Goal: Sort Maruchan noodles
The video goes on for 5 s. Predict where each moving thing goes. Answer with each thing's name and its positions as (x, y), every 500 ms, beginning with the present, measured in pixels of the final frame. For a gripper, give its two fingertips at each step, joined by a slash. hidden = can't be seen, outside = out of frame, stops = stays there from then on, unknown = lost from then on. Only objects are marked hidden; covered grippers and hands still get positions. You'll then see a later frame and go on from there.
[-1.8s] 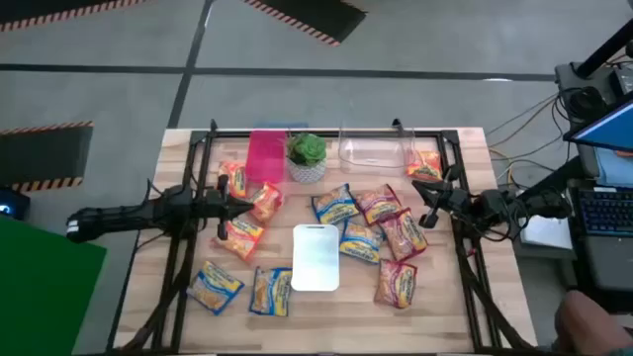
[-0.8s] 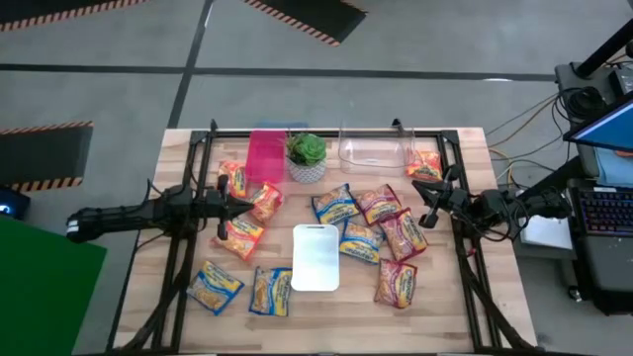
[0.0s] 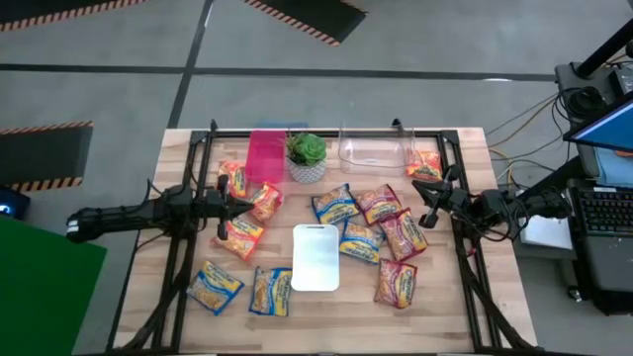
robot's left gripper: (254, 207)/(254, 207) (254, 207)/(254, 207) (254, 207)/(254, 207) (254, 203)/(254, 203) (253, 201)/(253, 201) (245, 189)/(245, 189) (245, 169)/(245, 169) (261, 175)/(261, 175) (263, 212)/(263, 212) (265, 216)/(269, 219) (263, 207)/(272, 216)
robot's right gripper: (409, 185)/(409, 184) (409, 185)/(409, 184) (409, 185)/(409, 184) (409, 185)/(409, 184) (409, 185)/(409, 185) (403, 188)/(403, 188) (401, 176)/(401, 176) (406, 164)/(406, 164) stops

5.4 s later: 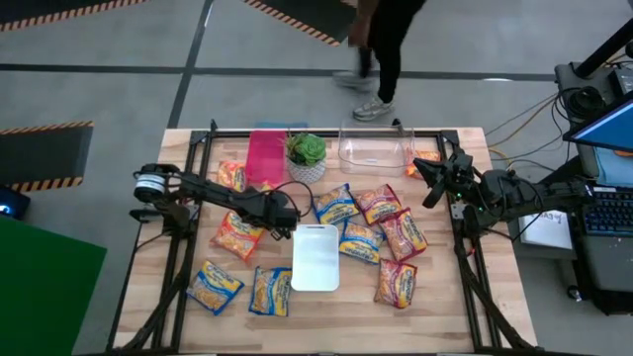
orange noodle packet: (264, 203) (264, 203) (277, 212) (303, 242) (313, 269) (313, 275) (317, 277) (324, 275) (322, 269) (320, 270) (320, 274)
robot's left gripper: (264, 209)/(269, 215) (261, 212)/(261, 212) (267, 211)/(267, 211) (296, 239)/(296, 239) (303, 265)/(303, 265) (307, 275)/(307, 275) (315, 276)/(315, 276) (321, 273)/(321, 273) (321, 266)/(320, 269) (310, 259)/(308, 268) (305, 255)/(304, 262)

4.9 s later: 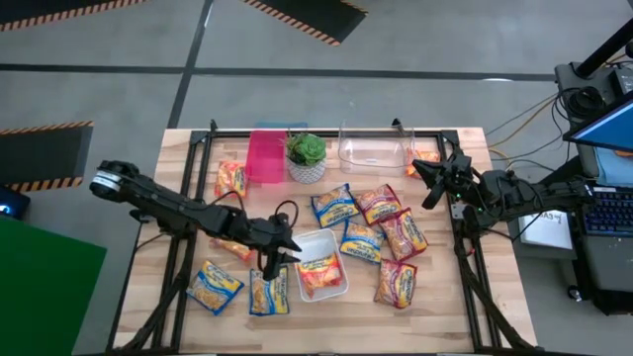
robot's left gripper: (301, 252)/(300, 260) (309, 280)/(309, 280) (311, 280)/(311, 280) (304, 262)/(304, 262) (287, 259)/(287, 259) (290, 232)/(290, 232) (290, 228)/(290, 228) (276, 199)/(276, 199) stops
robot's right gripper: (405, 165)/(405, 165) (402, 167)/(402, 167) (402, 167)/(402, 167) (400, 171)/(400, 170) (373, 192)/(373, 192) (356, 197)/(356, 196) (341, 201)/(341, 201) (341, 195)/(341, 195) (368, 206)/(368, 206) (360, 210)/(366, 206) (347, 204)/(358, 196)

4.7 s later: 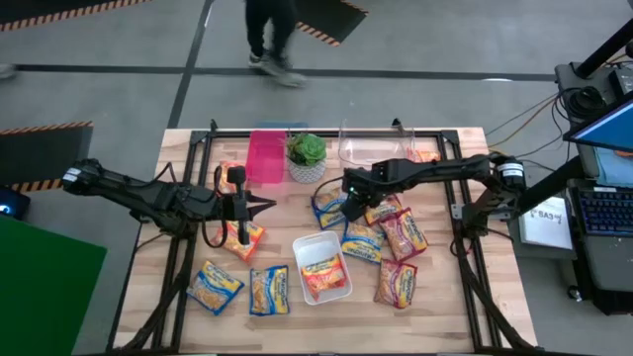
robot's left gripper: (276, 202)/(276, 202) (276, 203)/(276, 203) (253, 210)/(253, 210) (239, 236)/(239, 236) (260, 241)/(260, 241) (266, 237)/(266, 237) (266, 237)/(266, 237) (268, 234)/(268, 234) (269, 234)/(269, 234) (273, 227)/(273, 227) (261, 216)/(261, 216)
robot's right gripper: (354, 208)/(363, 201) (343, 200)/(353, 193) (318, 195)/(326, 186) (312, 212)/(319, 202) (355, 226)/(364, 217) (361, 216)/(371, 208) (364, 217)/(374, 210) (368, 216)/(369, 215) (363, 213)/(364, 213) (350, 197)/(351, 197) (352, 146)/(353, 145)

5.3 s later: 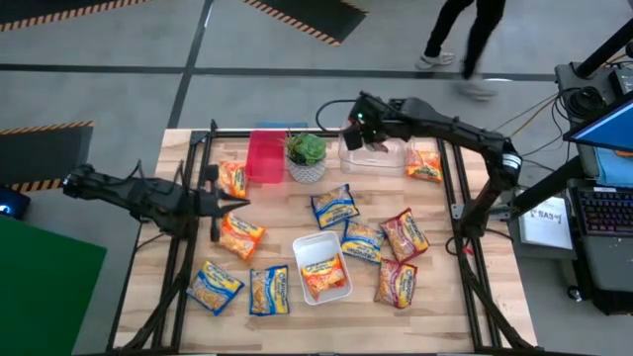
dark red noodle packet: (374, 141) (371, 145) (369, 148) (366, 150) stops
robot's left gripper: (250, 201)/(250, 201) (246, 199)/(246, 199) (246, 199)/(246, 199) (248, 200)/(248, 200) (256, 201)/(256, 201) (268, 212)/(268, 212) (276, 216)/(276, 216) (281, 206)/(281, 206) (276, 185)/(276, 185) (272, 176)/(272, 176) (243, 183)/(243, 183)
robot's right gripper: (368, 132)/(368, 132) (373, 136)/(374, 136) (364, 143)/(365, 143) (353, 142)/(362, 139) (345, 173)/(354, 165) (354, 214)/(358, 203) (370, 213)/(372, 201) (388, 209)/(389, 196) (400, 202)/(402, 187) (404, 197)/(406, 181) (404, 195)/(408, 180)

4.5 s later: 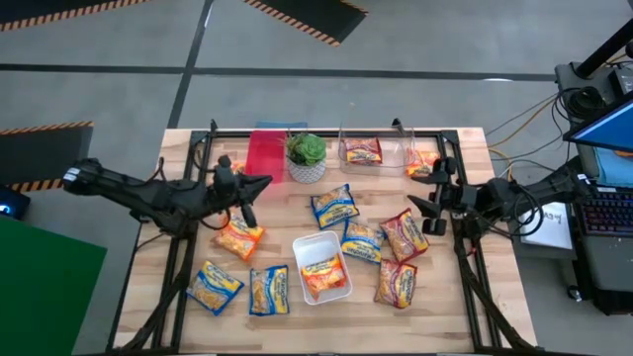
orange noodle packet: (238, 235) (238, 235) (238, 235) (238, 238) (237, 244) (237, 244) (240, 243) hidden hidden (275, 240) (304, 250)
robot's left gripper: (272, 176)/(272, 176) (243, 183)/(243, 183) (244, 192)/(247, 194) (232, 194)/(242, 200) (231, 229)/(239, 237) (240, 251)/(248, 259) (241, 247)/(250, 255) (243, 248)/(249, 253) (250, 249)/(250, 250) (277, 241)/(277, 241) (305, 240)/(305, 240)

